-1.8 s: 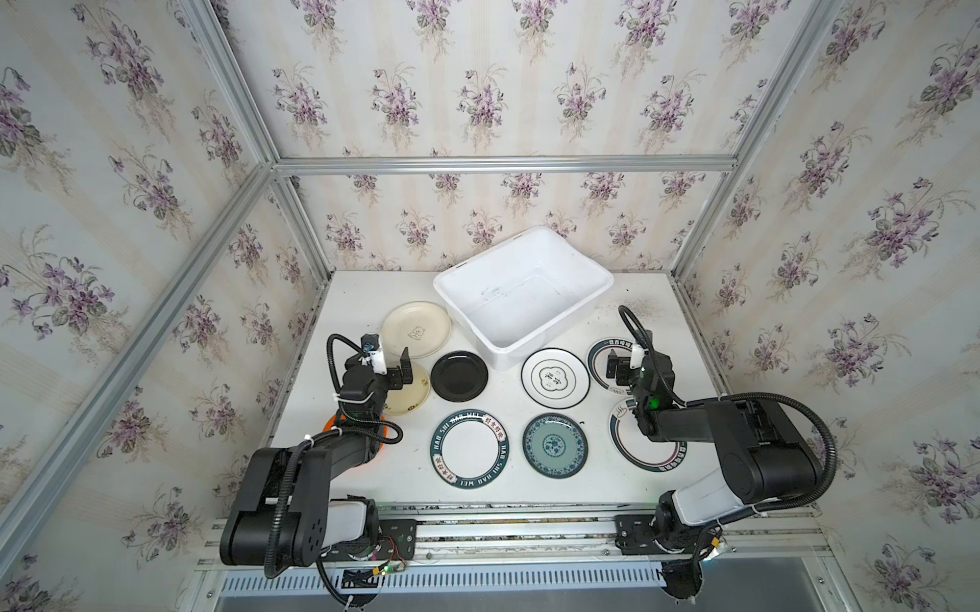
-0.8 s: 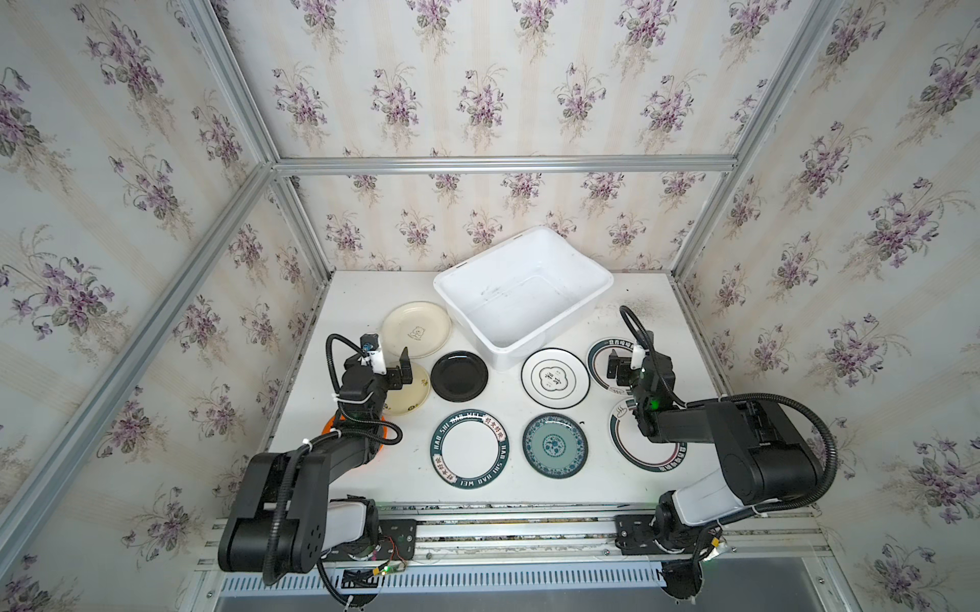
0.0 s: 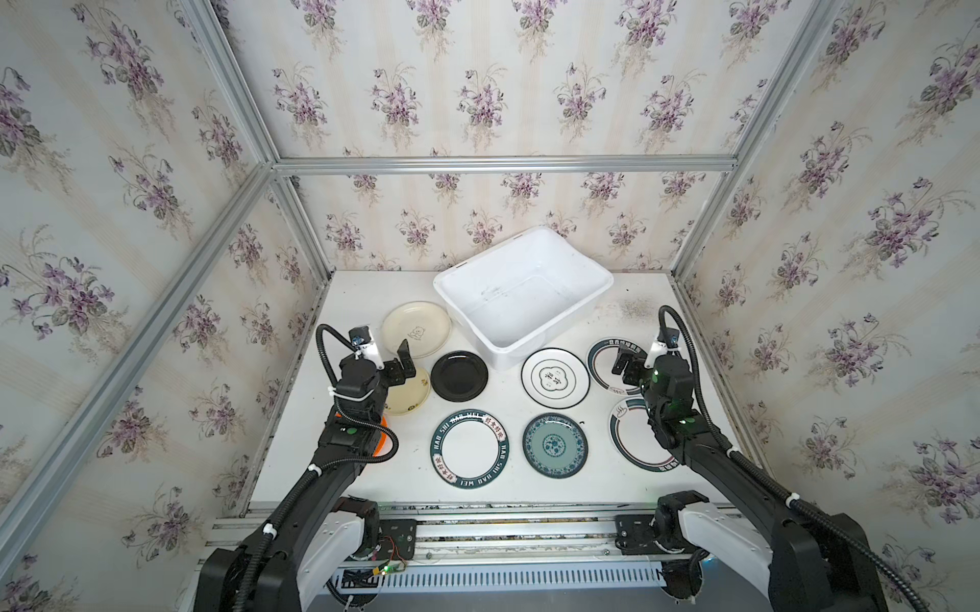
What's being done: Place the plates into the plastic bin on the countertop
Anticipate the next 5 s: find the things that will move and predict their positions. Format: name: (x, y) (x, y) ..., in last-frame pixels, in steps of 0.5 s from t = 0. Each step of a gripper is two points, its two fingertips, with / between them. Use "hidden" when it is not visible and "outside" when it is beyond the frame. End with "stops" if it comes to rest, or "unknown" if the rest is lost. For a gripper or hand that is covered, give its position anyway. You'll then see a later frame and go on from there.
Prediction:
small white plate with green lettered rim: (620, 366) (620, 366) (620, 366) (620, 365) (619, 363) (614, 358) (616, 357) (619, 356) (618, 348) (603, 332) (575, 309)
robot's left gripper: (367, 348)/(407, 342) (410, 363)/(450, 367) (425, 367)/(462, 376) stops
robot's right gripper: (620, 346)/(660, 354) (627, 376)/(663, 392) (634, 377)/(661, 397) (632, 369)/(652, 389) (633, 363)/(645, 378) (637, 371)/(640, 376) (639, 369)/(641, 372) (644, 366)/(646, 368) (644, 357)/(647, 359) (639, 337)/(642, 339) (605, 308)/(608, 309)

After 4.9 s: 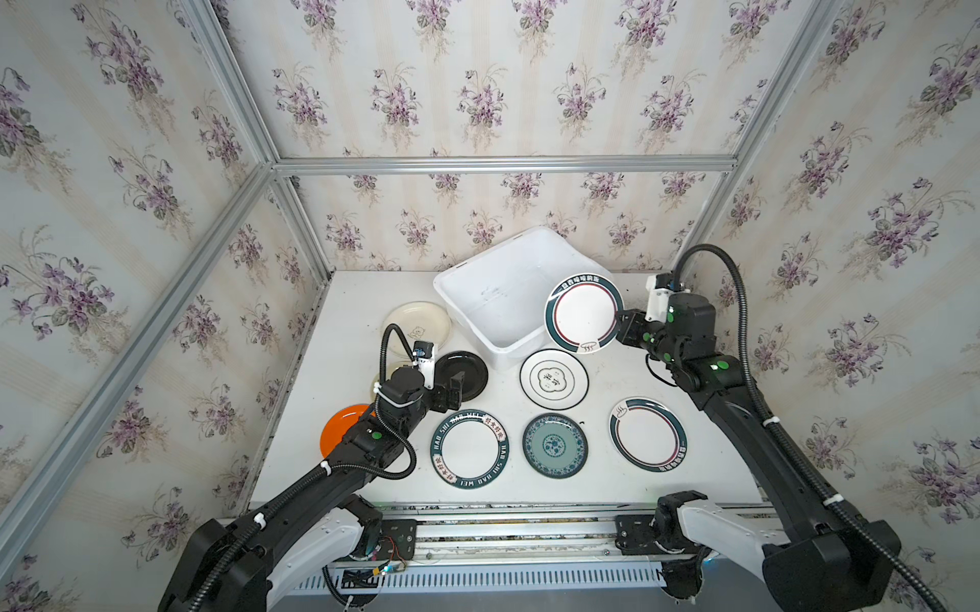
small white plate with green lettered rim: (583, 314) (541, 292) (508, 292) (501, 312) (496, 314) (496, 314) (496, 321) stops
robot's left gripper: (426, 366)/(463, 374) (425, 365)/(462, 373) (426, 366)/(464, 374) (426, 366)/(463, 375) (425, 367)/(462, 375) (424, 368)/(462, 376) (423, 368)/(461, 376) (422, 368)/(460, 376) (425, 367)/(462, 375) (439, 373)/(475, 381) (479, 381)/(513, 399)
robot's right gripper: (616, 313)/(619, 314) (567, 285)/(570, 286) (530, 280)/(533, 279) (519, 295)/(521, 295) (515, 297)/(518, 296) (515, 297)/(518, 297) (515, 305)/(522, 303) (513, 290)/(531, 285) (545, 296)/(569, 290) (615, 355)/(647, 363) (631, 402)/(661, 419)

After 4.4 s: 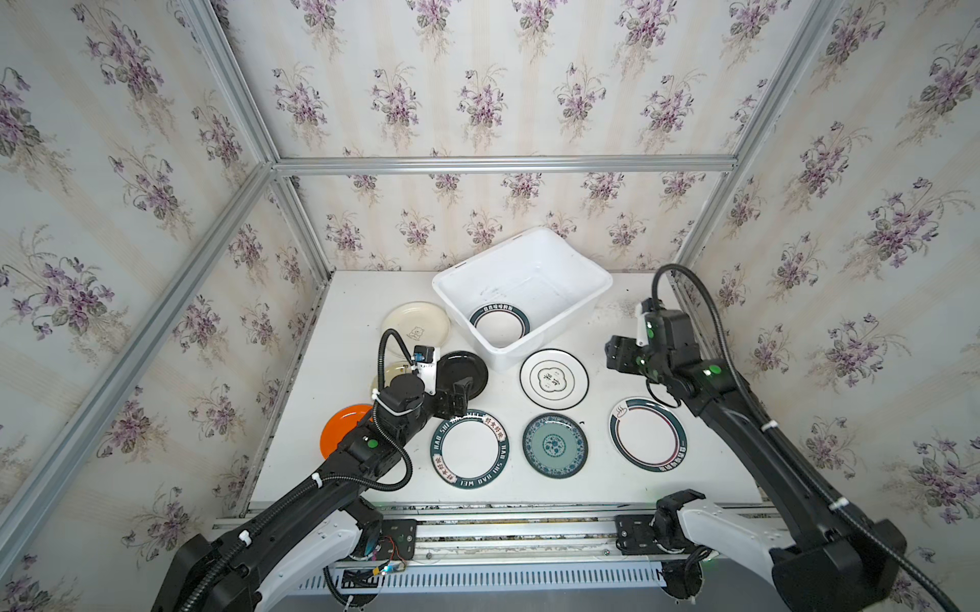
white plate with green and red rim: (648, 435) (648, 435) (648, 435) (648, 435) (647, 434) (642, 428) (637, 419) (630, 412) (623, 408) stops
robot's left gripper: (435, 373)/(471, 380) (472, 380)/(506, 395) (493, 381)/(526, 405) stops
robot's right gripper: (606, 347)/(638, 352) (631, 398)/(661, 415) (636, 416)/(671, 440) (635, 428)/(669, 458) (637, 438)/(671, 471) (633, 435)/(665, 466) (633, 433)/(655, 456) (638, 436)/(648, 449) (640, 434)/(644, 441) (642, 429)/(644, 432) (645, 424)/(647, 427)

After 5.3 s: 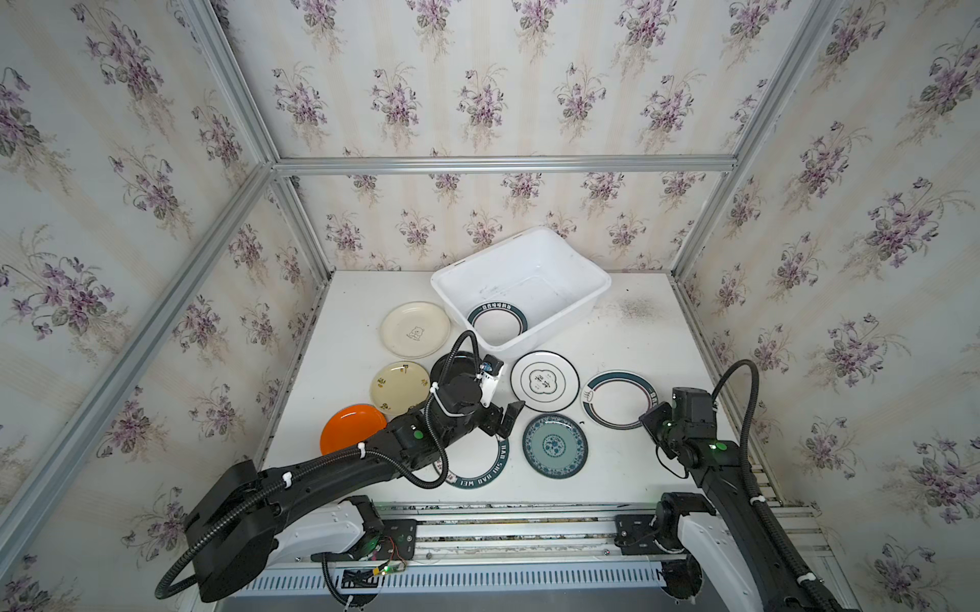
white plate with green and red rim: (620, 399) (625, 392) (620, 369) (586, 339) (552, 309) (520, 287) (505, 311) (503, 316) (500, 317) (498, 323) (498, 324)
robot's left gripper: (490, 381)/(523, 404) (488, 380)/(522, 403) (486, 376)/(520, 399) (474, 363)/(509, 383) (461, 356)/(493, 367) (444, 337)/(477, 341) (431, 334)/(466, 335) (428, 339)/(463, 338) (425, 338)/(461, 337) (421, 339)/(457, 336) (397, 338)/(434, 330)
robot's right gripper: (648, 418)/(650, 421) (653, 405)/(655, 407) (658, 381)/(661, 384) (641, 340)/(643, 342) (595, 288)/(597, 290) (547, 277)/(549, 278) (530, 297)/(533, 297) (525, 302)/(528, 302) (522, 303)/(525, 303) (515, 296)/(527, 296) (517, 267)/(540, 267)

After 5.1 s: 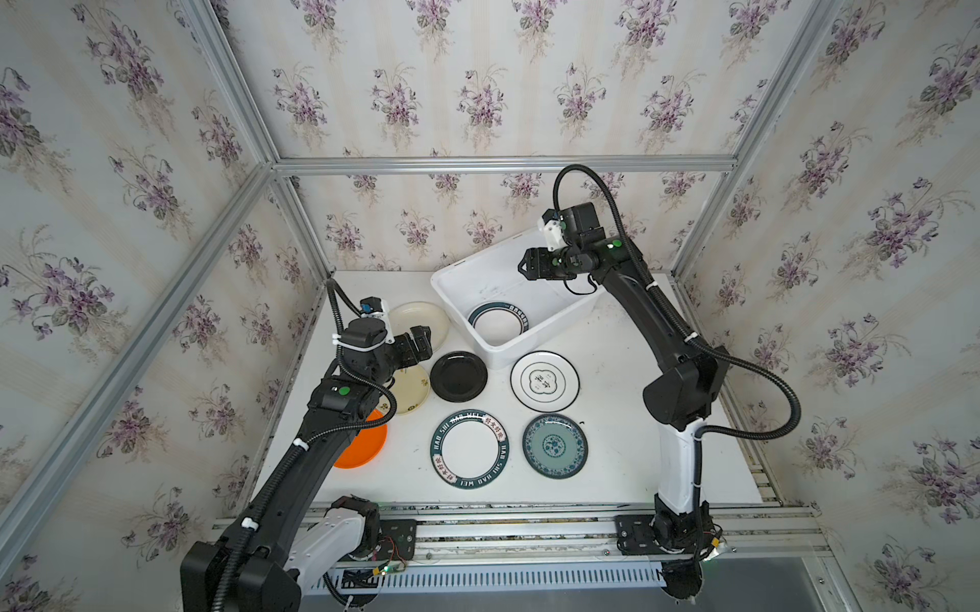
robot's left gripper: (392, 339)/(428, 329) (370, 341)/(402, 325) (364, 340)/(394, 322) (360, 341)/(383, 327) (367, 342)/(389, 331) (368, 346)/(387, 339) (372, 342)/(386, 338) (374, 340)/(385, 338) stops
robot's right gripper: (519, 268)/(543, 268) (550, 280)/(584, 282) (569, 317)/(601, 319) (577, 342)/(609, 343) (579, 349)/(612, 352) (578, 349)/(612, 353) (577, 349)/(611, 353) (580, 347)/(614, 352) (585, 346)/(620, 351) (594, 344)/(631, 349) (596, 344)/(634, 349)

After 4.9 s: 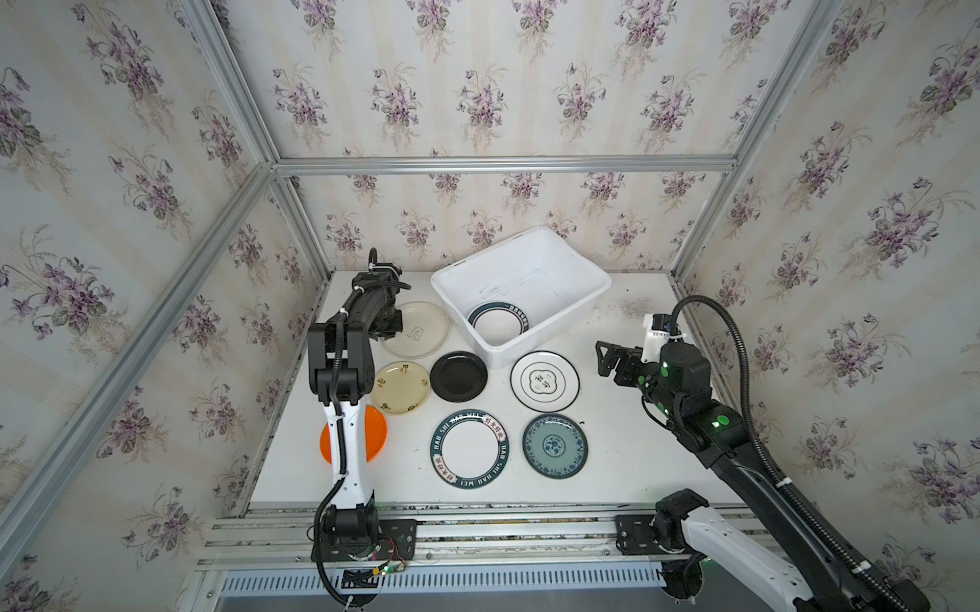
large cream plate: (415, 329) (415, 330) (416, 333) (416, 334) (416, 333) (410, 330) (400, 326) (395, 314) (399, 296) (437, 287) (465, 285)
robot's left gripper: (378, 338)/(386, 338) (381, 338)/(386, 338) (382, 338)/(385, 339) (383, 338)/(385, 338) (382, 338)/(384, 338) (374, 331)/(376, 331) (366, 324)/(367, 323) (358, 317)/(359, 317) (356, 304)/(357, 303) (391, 298)/(392, 298) (437, 294)/(439, 293)
robot's right gripper: (597, 343)/(634, 349) (599, 342)/(637, 348) (602, 343)/(641, 349) (603, 343)/(642, 349) (598, 344)/(636, 350) (587, 344)/(624, 349) (574, 344)/(608, 347) (566, 346)/(599, 348) (552, 341)/(579, 343) (530, 337)/(551, 339) (521, 329)/(541, 330)

